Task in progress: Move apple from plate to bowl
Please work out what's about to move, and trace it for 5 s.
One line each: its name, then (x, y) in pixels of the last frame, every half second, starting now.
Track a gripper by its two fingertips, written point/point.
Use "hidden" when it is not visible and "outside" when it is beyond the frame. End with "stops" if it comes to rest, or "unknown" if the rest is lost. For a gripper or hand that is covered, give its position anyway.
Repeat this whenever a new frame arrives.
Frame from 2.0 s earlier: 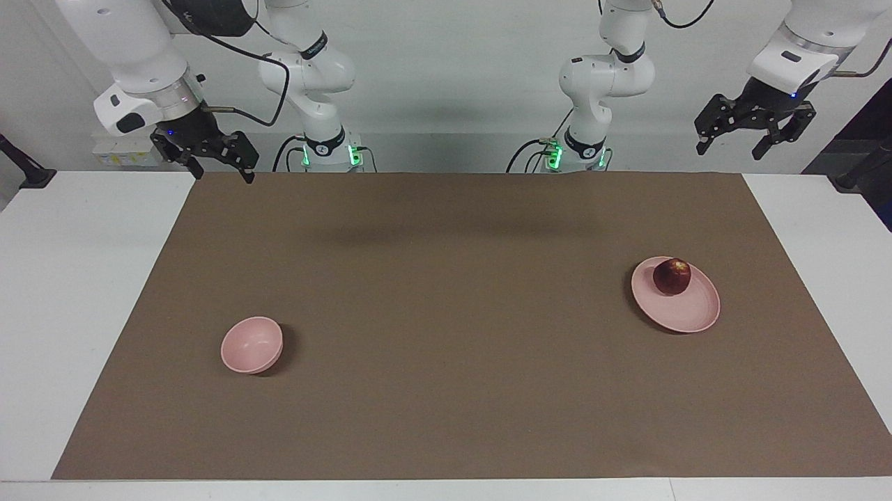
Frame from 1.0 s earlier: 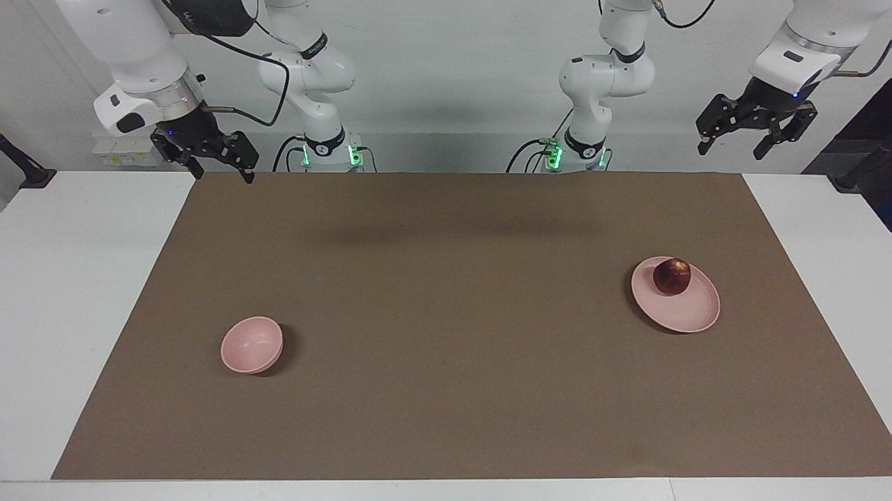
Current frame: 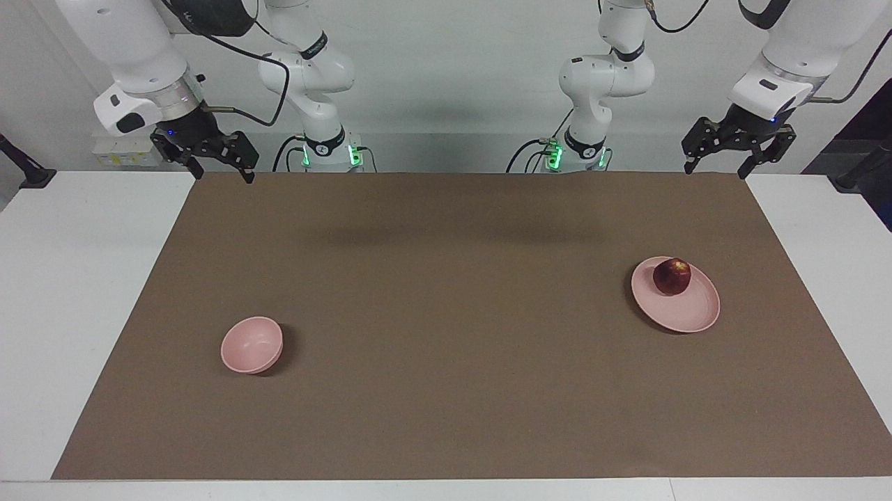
dark red apple: (672, 276) (672, 276) (672, 276) (672, 276) (672, 276) (672, 276) (673, 276) (677, 277) (679, 279) (677, 276) (649, 267)
robot's left gripper: (690, 170)/(740, 175) (690, 169)/(740, 173) (693, 169)/(743, 173) (699, 172)/(748, 175) (685, 217)/(730, 220) (679, 248)/(721, 250) (661, 274)/(700, 276) (664, 276)/(701, 276) (664, 280)/(692, 278) (668, 283)/(697, 281) (638, 267)/(665, 268)
robot's right gripper: (202, 175)/(250, 179) (199, 175)/(246, 179) (197, 175)/(244, 179) (199, 173)/(245, 179) (233, 174)/(274, 184) (245, 179)/(287, 189) (246, 179)/(287, 190) (246, 180)/(287, 190) (247, 180)/(289, 190) (255, 182)/(296, 191) (282, 190)/(320, 201)

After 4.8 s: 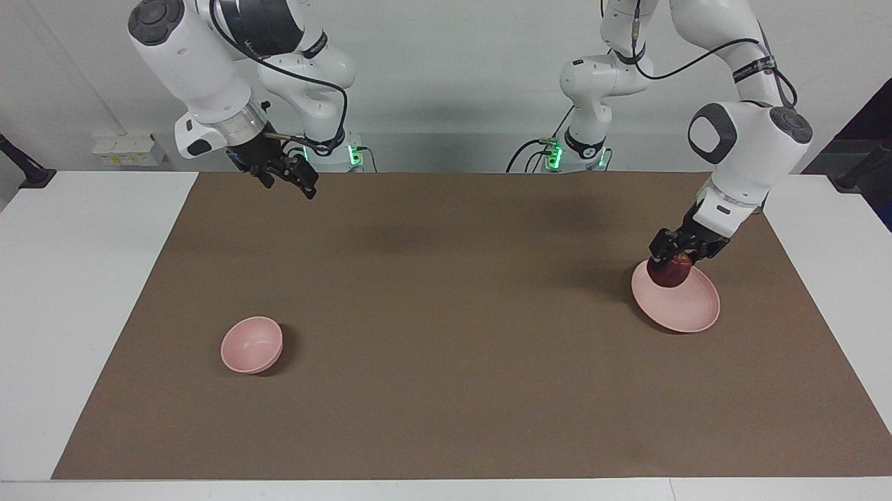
dark red apple: (669, 269) (608, 263) (549, 255) (502, 241) (481, 235) (479, 234) (479, 234) (476, 228) (475, 225) (472, 227) (440, 244)
robot's left gripper: (655, 269)/(684, 269) (597, 263)/(620, 267) (539, 249)/(554, 258) (490, 236)/(504, 247) (469, 226)/(485, 238) (470, 227)/(485, 238) (470, 227)/(485, 239) (462, 223)/(479, 235) (462, 223)/(479, 235) (460, 218)/(482, 235) (482, 218)/(508, 235)
robot's right gripper: (272, 184)/(311, 194) (317, 195)/(350, 209) (379, 209)/(401, 232) (429, 220)/(437, 254) (452, 239)/(456, 274) (460, 229)/(468, 261) (466, 224)/(474, 257) (475, 217)/(485, 247) (477, 219)/(486, 244) (476, 221)/(484, 246) (448, 238)/(457, 262)

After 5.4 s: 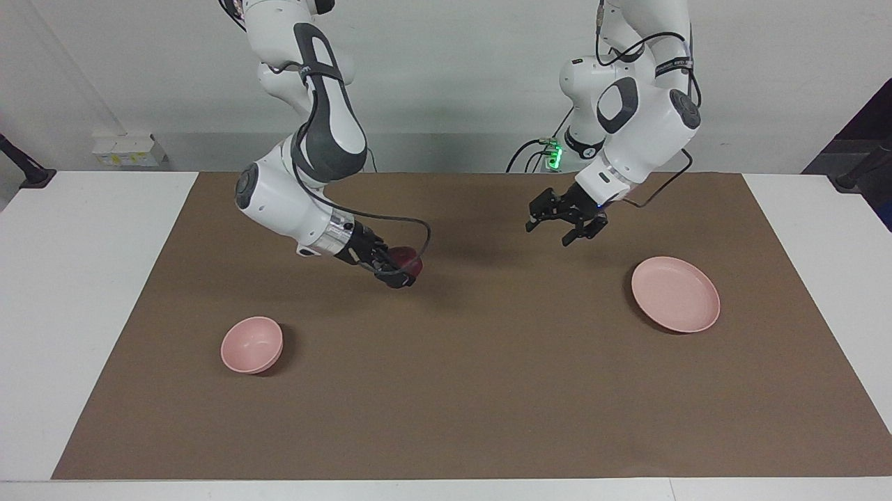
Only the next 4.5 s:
dark red apple: (401, 264) (337, 289) (265, 313) (244, 337) (248, 347) (254, 349) stops
robot's left gripper: (530, 231)/(563, 244) (611, 249)/(652, 255) (673, 224)/(722, 228) (698, 168)/(750, 171) (699, 162)/(751, 165) stops
robot's right gripper: (400, 262)/(413, 281) (337, 286)/(358, 299) (259, 316)/(289, 321) (235, 340)/(268, 344) (235, 347)/(272, 351) (233, 323)/(273, 326) (212, 269)/(257, 272) (208, 195)/(254, 198) (204, 170)/(252, 174) (197, 180)/(248, 184)

